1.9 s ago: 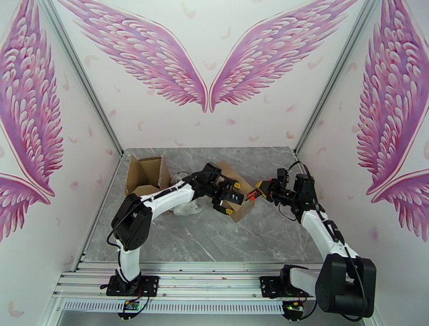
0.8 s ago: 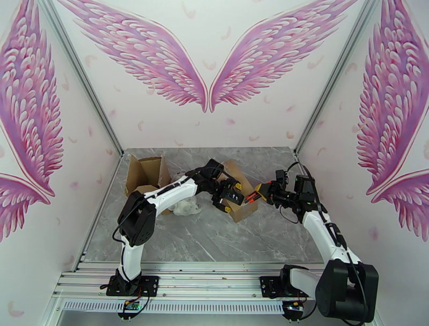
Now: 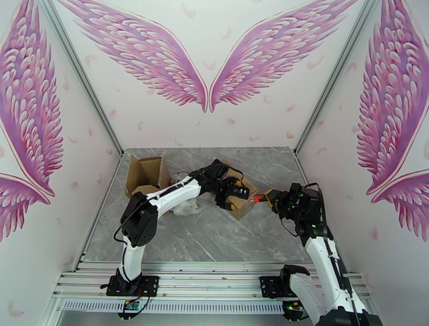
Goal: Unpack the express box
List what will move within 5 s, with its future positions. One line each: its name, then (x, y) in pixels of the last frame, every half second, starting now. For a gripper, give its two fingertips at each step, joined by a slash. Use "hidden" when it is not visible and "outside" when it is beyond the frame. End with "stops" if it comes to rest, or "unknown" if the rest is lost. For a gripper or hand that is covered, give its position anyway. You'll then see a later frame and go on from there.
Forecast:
taped cardboard box: (233, 190) (231, 190) (223, 182) (215, 180) (217, 183) (217, 182) (217, 182) (219, 186) (217, 187) (216, 187) (214, 185)
red and black utility knife: (263, 198) (265, 199) (247, 209) (252, 212) (259, 204) (259, 195) (259, 196) (259, 196) hidden (259, 196) (259, 196)
left gripper: (242, 184)/(235, 209) (241, 184)/(237, 208) (231, 175)/(226, 199) (224, 167)/(221, 191) (225, 164)/(226, 192) (216, 165)/(225, 174) (212, 163)/(215, 170) (217, 164)/(220, 170) (222, 172)/(223, 179) (223, 178)/(222, 185) (217, 181)/(215, 187)
right gripper: (265, 195)/(266, 201) (265, 195)/(267, 201) (250, 205)/(253, 211) (253, 208)/(256, 214) (259, 198)/(263, 205) (261, 181)/(273, 192) (230, 162)/(231, 168) (226, 184)/(227, 191) (224, 190)/(224, 195) (223, 191)/(223, 196) (220, 190)/(221, 196)

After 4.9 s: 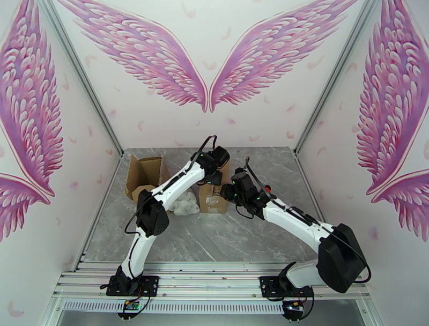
left gripper: (219, 180)/(217, 186) (212, 184)/(210, 189) (208, 168)/(206, 174) (208, 167)/(207, 173) (206, 167)/(205, 173) (202, 167)/(201, 173) (198, 168)/(196, 174) (201, 167)/(200, 173) stops
right gripper: (221, 191)/(221, 196) (219, 189)/(219, 195) (217, 188)/(218, 193) (213, 179)/(215, 184) (217, 176)/(219, 180) (226, 175)/(228, 180) (235, 175)/(237, 180) (221, 164)/(225, 168) (209, 180)/(222, 181) (211, 185)/(225, 185) (214, 177)/(223, 179)

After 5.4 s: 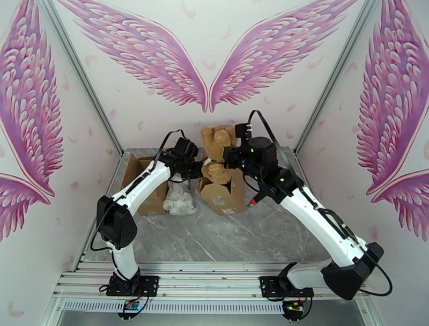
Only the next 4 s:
taped cardboard box: (221, 190) (215, 186) stops
plain cardboard box: (144, 184) (144, 184) (144, 184) (144, 184) (143, 183) (136, 182) (130, 180) (125, 179) (121, 178)
grey and white plush toy: (180, 196) (180, 196) (180, 196) (180, 196) (179, 196) (178, 195) (177, 195) (172, 194) (168, 194)
brown teddy bear: (219, 154) (245, 142) (243, 160) (242, 179) (241, 195) stops
left gripper: (202, 170)/(201, 176) (199, 169)/(198, 175) (197, 168)/(197, 175) (195, 167)/(195, 174) (191, 167)/(192, 175) (180, 176)/(183, 181) (166, 184)/(173, 186) (145, 188)/(163, 187) (127, 191)/(155, 188)
right gripper: (222, 150)/(224, 160) (251, 142)/(252, 155) (243, 154)/(246, 166) (236, 166)/(240, 177) (232, 178)/(238, 187) (244, 189)/(249, 195) (254, 197)/(258, 201) (253, 194)/(257, 201) (253, 192)/(256, 201)

